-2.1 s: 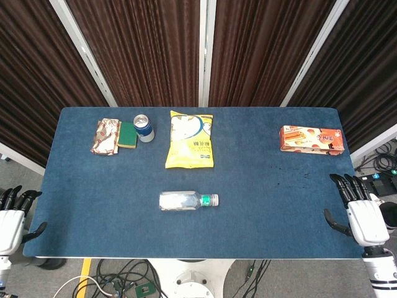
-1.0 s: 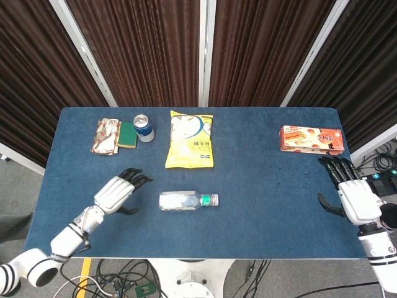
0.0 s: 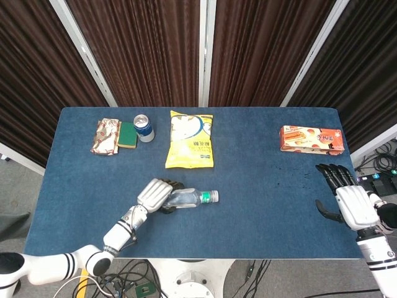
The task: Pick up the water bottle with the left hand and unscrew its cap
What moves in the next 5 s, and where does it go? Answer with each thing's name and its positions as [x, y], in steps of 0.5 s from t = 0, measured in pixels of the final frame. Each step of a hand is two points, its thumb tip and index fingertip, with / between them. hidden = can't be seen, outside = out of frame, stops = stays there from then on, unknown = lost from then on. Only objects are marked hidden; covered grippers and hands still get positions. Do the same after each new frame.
clear plastic water bottle: [187, 199] [193, 201] [198, 202] [201, 201] stops
white bottle cap: [215, 196] [223, 197] [230, 197] [233, 196] [234, 196] stops
left robot hand: [176, 208]/[184, 187] [181, 212]/[189, 190] [187, 214]/[194, 192] [190, 213]/[198, 191] stops
right robot hand: [316, 201]/[316, 166] [282, 205]/[273, 179] [257, 212]/[247, 187] [249, 212]/[239, 189] [248, 212]/[237, 189] [247, 212]/[236, 188] [245, 214]/[233, 189] [246, 215]/[234, 188] stops

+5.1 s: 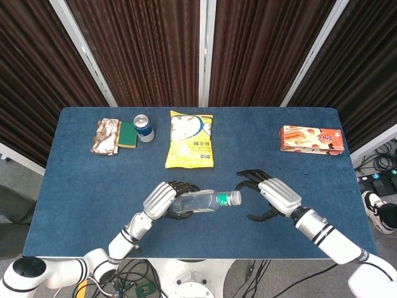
clear plastic water bottle: [204, 201] [204, 201] [205, 200] [205, 200] [205, 199] [206, 198] [205, 197] [204, 197] [193, 195] [175, 191] [169, 189]
white bottle cap: [236, 198] [236, 198] [237, 197] [237, 197] [238, 195] [237, 191] [236, 190] [237, 188] [245, 185] [250, 189] [243, 198]
left robot hand: [192, 212]/[200, 190] [193, 213]/[200, 190] [193, 212]/[201, 189] [194, 211]/[201, 189] [194, 211]/[201, 189] [195, 211]/[201, 188] [194, 209]/[199, 186] [193, 209]/[198, 187] [183, 207]/[189, 185] [162, 201]/[169, 178] [145, 196]/[153, 170]
right robot hand: [247, 216]/[235, 190] [247, 216]/[235, 190] [249, 215]/[237, 189] [249, 216]/[236, 189] [247, 210]/[235, 184] [244, 200]/[235, 177] [241, 197]/[233, 180] [242, 195]/[234, 180] [249, 192]/[243, 177] [255, 196]/[249, 182] [247, 204]/[241, 191]

